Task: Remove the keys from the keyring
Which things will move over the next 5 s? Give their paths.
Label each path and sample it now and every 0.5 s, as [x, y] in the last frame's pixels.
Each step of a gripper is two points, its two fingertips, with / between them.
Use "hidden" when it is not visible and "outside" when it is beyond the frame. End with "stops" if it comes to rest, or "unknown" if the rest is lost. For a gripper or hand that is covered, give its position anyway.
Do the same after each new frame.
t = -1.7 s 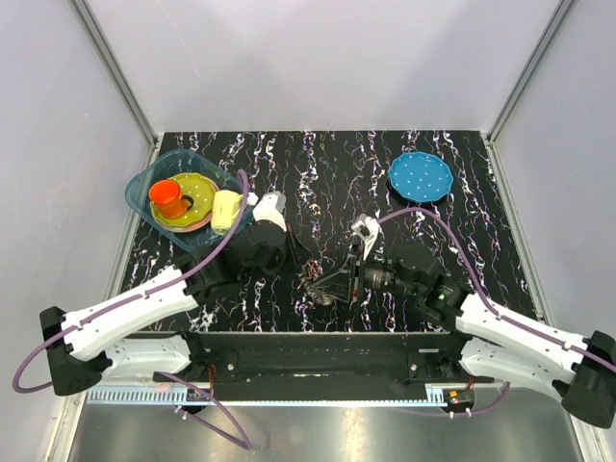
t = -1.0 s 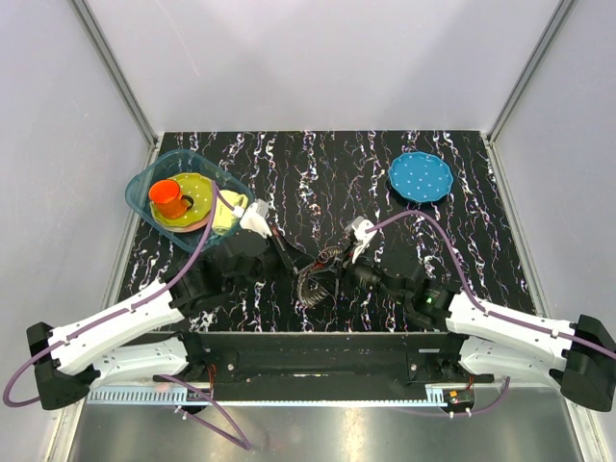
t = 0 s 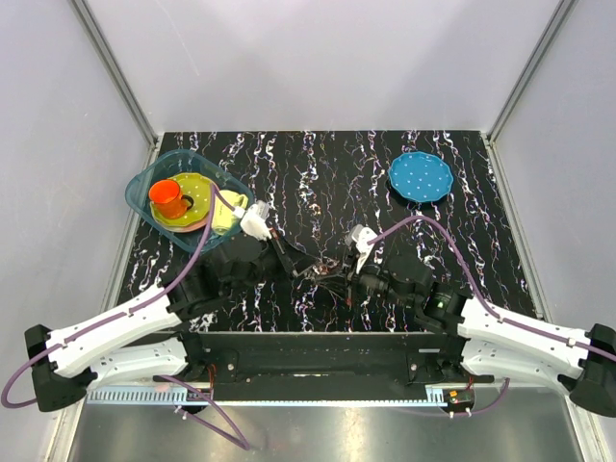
large metal keyring with small rings: [323, 269] [326, 298] [329, 318] [329, 327] [324, 332] stops
red-headed key: [321, 267] [331, 290] [335, 306] [331, 310] [331, 312] [332, 309] [331, 311] stops
robot's left gripper: [314, 259]/[315, 258] [287, 244]/[302, 256] [315, 282]/[318, 304] [324, 293]/[324, 316] [326, 309]/[323, 325] [328, 305]/[327, 318] [325, 302]/[323, 318] [323, 301]/[322, 318] [328, 305]/[325, 321] [326, 318]/[326, 318] [322, 315]/[322, 315]
robot's right gripper: [317, 279]/[317, 279] [338, 300]/[338, 300] [332, 314]/[332, 314] [331, 319]/[331, 319] [330, 320]/[330, 320] [330, 318]/[330, 318] [330, 319]/[330, 319] [330, 321]/[330, 321] [329, 323]/[329, 323] stops

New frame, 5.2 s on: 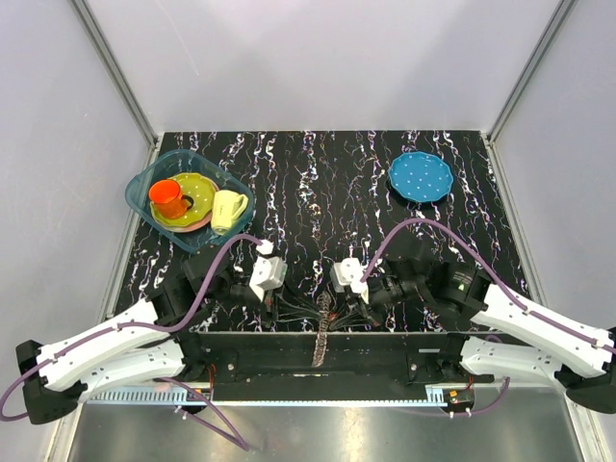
large metal keyring with small rings: [322, 328] [326, 328] [328, 328] [331, 325] [334, 322] [338, 317] [339, 317] [341, 318] [342, 319] [347, 317] [351, 318]
red-headed key: [331, 316] [332, 312] [334, 308] [337, 303] [339, 298] [343, 293] [344, 293] stops
robot's left gripper: [323, 314]/[323, 314] [325, 313]/[325, 313] [325, 313]/[325, 313] [328, 311]/[328, 311] [332, 309]/[332, 309] [336, 305]/[336, 305] [338, 303]/[338, 303] [342, 303]/[342, 303] [341, 302]/[341, 302] [344, 306]/[344, 306] [348, 309]/[348, 309]
robot's right gripper: [329, 324]/[329, 324] [324, 320]/[324, 320] [330, 312]/[330, 312] [334, 306]/[334, 306] [335, 295]/[335, 295] [338, 287]/[338, 287] [338, 291]/[338, 291] [340, 292]/[340, 292] [339, 291]/[339, 291] [342, 294]/[342, 291] [344, 297]/[345, 285]

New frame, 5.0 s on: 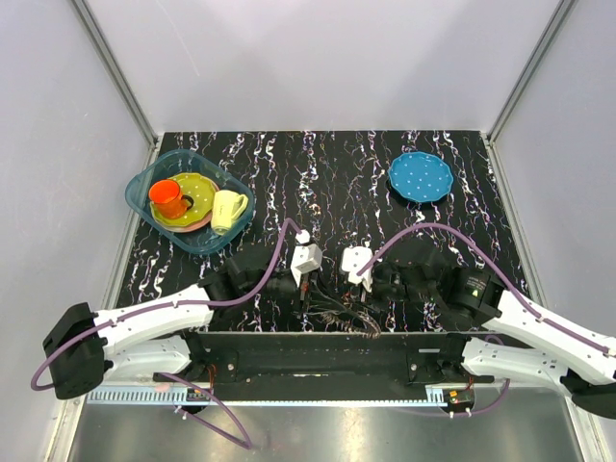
large metal keyring with small rings: [351, 319] [352, 319] [350, 327] [347, 320] [345, 315] [340, 316] [337, 318] [335, 318] [333, 314] [339, 313] [349, 321]
red-headed key: [347, 295] [347, 291] [337, 303] [333, 299] [334, 296] [343, 295] [337, 293] [335, 292] [337, 293] [340, 294] [349, 306]
robot's left gripper: [348, 309]/[348, 309] [349, 309]/[349, 309] [352, 310]/[352, 310] [349, 310]/[349, 310] [346, 305]/[346, 305] [341, 301]/[341, 301] [337, 300]/[337, 300] [336, 299]/[336, 299] [337, 300]/[337, 300] [339, 294]/[337, 303] [324, 271]/[326, 296]
robot's right gripper: [344, 297]/[346, 285] [343, 296]/[346, 279] [336, 286]/[340, 264] [335, 282]/[341, 262] [341, 263]/[353, 245] [371, 276]/[376, 267] [341, 299]/[342, 294] [340, 298]/[340, 296] [337, 299]/[338, 296] [343, 299]/[343, 299] [355, 309]/[355, 309]

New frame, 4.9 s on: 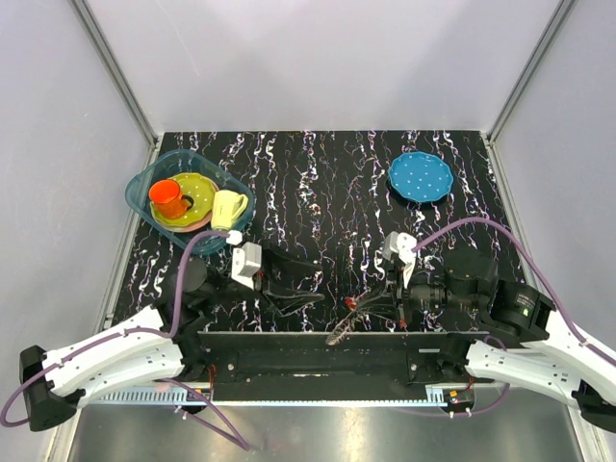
large metal keyring with small rings: [349, 318] [346, 345] [342, 340] [340, 338] [340, 334] [341, 313] [341, 297] [339, 289] [338, 285] [336, 285] [327, 292]
red-headed key: [350, 303] [338, 327] [334, 325] [337, 317] [338, 311] [337, 296] [330, 285] [331, 280] [333, 280] [330, 279] [326, 281]
robot's left gripper: [323, 269]/[325, 294] [334, 298]/[329, 326] [340, 302]/[331, 333] [342, 302]/[335, 331] [341, 310]/[340, 318] [336, 298]/[336, 298] [331, 289]/[331, 289] [334, 286]/[334, 286] [337, 288]/[337, 288] [335, 287]/[336, 288] [315, 274]/[321, 288]
robot's right gripper: [355, 305]/[355, 305] [348, 323]/[348, 323] [344, 321]/[344, 321] [344, 318]/[344, 318] [343, 317]/[343, 317] [347, 298]/[347, 298] [345, 279]/[345, 279] [341, 267]/[341, 267] [336, 262]/[336, 262] [332, 262]/[332, 262] [332, 270]/[332, 270]

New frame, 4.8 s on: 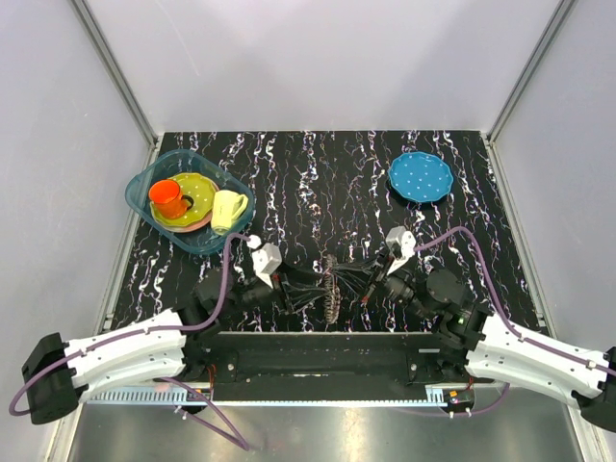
large metal keyring with small rings: [331, 290] [319, 297] [322, 302] [324, 305] [324, 303] [322, 302] [318, 302] [313, 303] [308, 305] [308, 311] [308, 311]
red-headed key: [326, 278] [326, 287] [322, 290] [320, 293] [321, 293] [318, 292] [315, 293] [309, 296] [304, 300] stops
robot's left gripper: [322, 277]/[327, 289] [317, 271]/[321, 284] [324, 274]/[326, 289] [322, 274]/[323, 285] [325, 285]/[325, 292] [324, 289]/[324, 289] [318, 280]/[318, 280] [307, 286]/[307, 286] [306, 293]/[306, 293] stops
robot's right gripper: [332, 267]/[332, 267] [330, 278]/[330, 278] [329, 283]/[329, 283] [325, 288]/[325, 288] [326, 287]/[326, 287] [326, 286]/[326, 286] [332, 283]/[335, 274] [323, 299]/[325, 289] [311, 297]/[311, 285] [307, 299]/[307, 290] [306, 298]/[306, 291]

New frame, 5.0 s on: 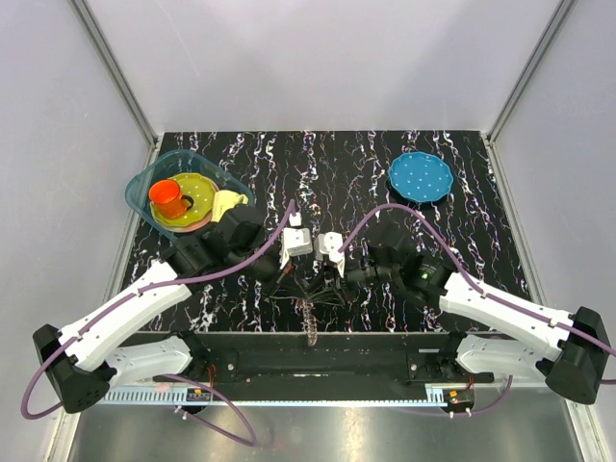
large metal keyring with small rings: [308, 311] [305, 310] [307, 310] [308, 309] [308, 307] [315, 294] [318, 286] [316, 283] stops
red-headed key: [301, 302] [300, 303] [301, 302] [302, 302] [304, 301] [308, 281] [312, 269] [308, 268] [309, 265] [307, 268] [278, 307]
robot's left gripper: [307, 295]/[307, 295] [306, 296]/[306, 296] [307, 295]/[307, 295] [306, 295]/[306, 295] [305, 286]/[306, 295] [290, 252]/[297, 268] [290, 248]/[297, 267] [295, 248]/[299, 269] [310, 253]/[311, 272] [313, 253]/[315, 267] [315, 261]/[315, 261]
robot's right gripper: [306, 298]/[306, 292] [305, 298]/[305, 295] [307, 297]/[307, 289] [307, 296]/[307, 291] [306, 293]/[306, 293] [318, 278]/[318, 278] [322, 263]/[322, 263] [320, 263]/[320, 263] stops

